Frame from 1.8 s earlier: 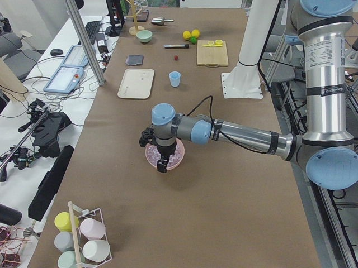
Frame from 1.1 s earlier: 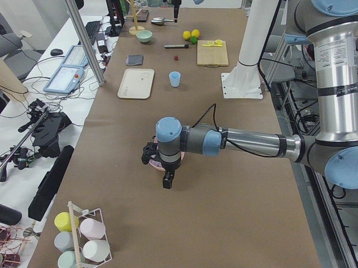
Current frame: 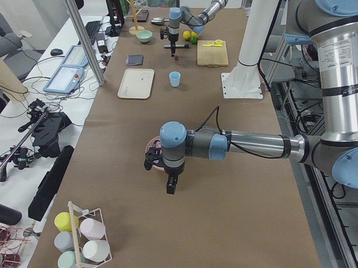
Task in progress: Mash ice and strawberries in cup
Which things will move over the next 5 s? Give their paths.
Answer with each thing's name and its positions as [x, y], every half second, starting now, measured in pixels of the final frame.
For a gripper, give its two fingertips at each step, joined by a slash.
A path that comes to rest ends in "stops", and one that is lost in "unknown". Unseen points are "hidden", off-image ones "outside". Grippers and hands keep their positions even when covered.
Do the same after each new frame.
red strawberry: [176, 58] [176, 58] [176, 58] [174, 59] [171, 60] [169, 62] [174, 68] hidden hidden hidden hidden
robot's left gripper: [172, 191]/[177, 172] [172, 191]/[177, 172] [173, 191]/[177, 172] [172, 191]/[177, 172] [172, 190]/[177, 171] [171, 190]/[176, 172] [171, 191]/[177, 172] [172, 192]/[178, 173] [174, 194]/[179, 175] [182, 200]/[184, 180] [182, 202]/[184, 181]
robot's right gripper: [173, 57]/[172, 51] [174, 59]/[174, 53] [177, 61]/[177, 56] [178, 61]/[177, 58] [174, 63]/[174, 60] [172, 65]/[171, 63] [177, 72]/[176, 70] [178, 74]/[177, 70] [179, 69]/[178, 64] [171, 54]/[171, 49] [171, 45]/[170, 39]

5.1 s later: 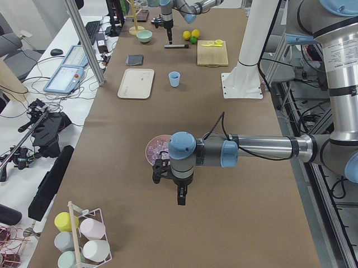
metal muddler with black tip: [176, 46] [176, 46] [176, 46] [176, 46] [176, 46] [176, 46] [176, 46] [175, 45] [172, 41] [169, 36] [170, 40]
robot's left gripper: [182, 202]/[184, 182] [182, 206]/[184, 186] [183, 209]/[185, 189] [183, 210]/[185, 189] [184, 211]/[185, 191] [184, 213]/[185, 192] [182, 218]/[184, 197] stops
robot's right gripper: [171, 45]/[170, 39] [170, 44]/[170, 38] [170, 46]/[171, 39] [173, 49]/[173, 43] [172, 50]/[172, 46] [171, 50]/[171, 46] [171, 49]/[171, 47] [170, 48]/[170, 46] [165, 43]/[165, 42] [163, 37]/[162, 35] [165, 38]/[163, 37]

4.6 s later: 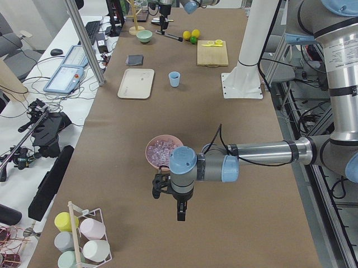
metal muddler with black tip: [169, 36] [170, 41] [171, 46] [172, 51] [173, 58] [172, 64] [172, 63] [173, 60] [173, 62] [173, 66] [172, 67]
robot's left gripper: [182, 217]/[183, 196] [183, 219]/[185, 197] [184, 219]/[185, 198] [186, 221]/[188, 199] stops
robot's right gripper: [163, 36]/[162, 35] [165, 38]/[163, 37] [167, 37]/[164, 37] [171, 46]/[168, 45] [172, 53]/[169, 52] [171, 59]/[168, 57] [173, 63]/[170, 61] [173, 57]/[170, 55] [173, 52]/[170, 50] [172, 61]/[169, 60] [171, 62]/[169, 61]

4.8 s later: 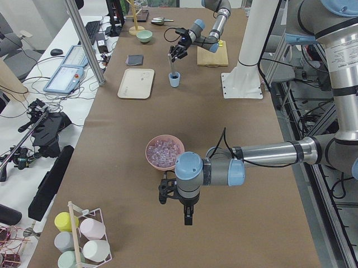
metal muddler with black tip: [172, 68] [171, 64] [173, 58] [177, 53] [178, 49] [179, 46] [181, 47] [181, 48] [181, 49] [180, 50] [180, 52]
robot's right gripper: [172, 63]/[169, 61] [170, 59]/[167, 58] [170, 53]/[167, 52] [170, 51]/[170, 50] [171, 49]/[172, 48] [173, 47]/[174, 45] [175, 49]/[175, 47] [175, 51]/[175, 49] [175, 52]/[175, 50] stops

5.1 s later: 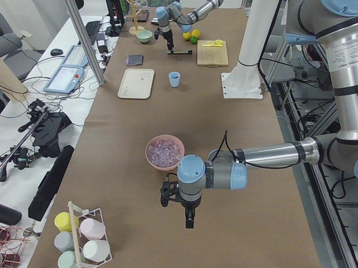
robot's left gripper: [190, 224]/[191, 203] [191, 225]/[192, 204] [189, 218]/[188, 197] [180, 197]/[177, 176] stops
robot's right gripper: [173, 54]/[173, 48] [171, 53]/[172, 46] [165, 45]/[165, 39] [160, 30]/[160, 25] [166, 10]/[165, 4] outside outside outside outside stops

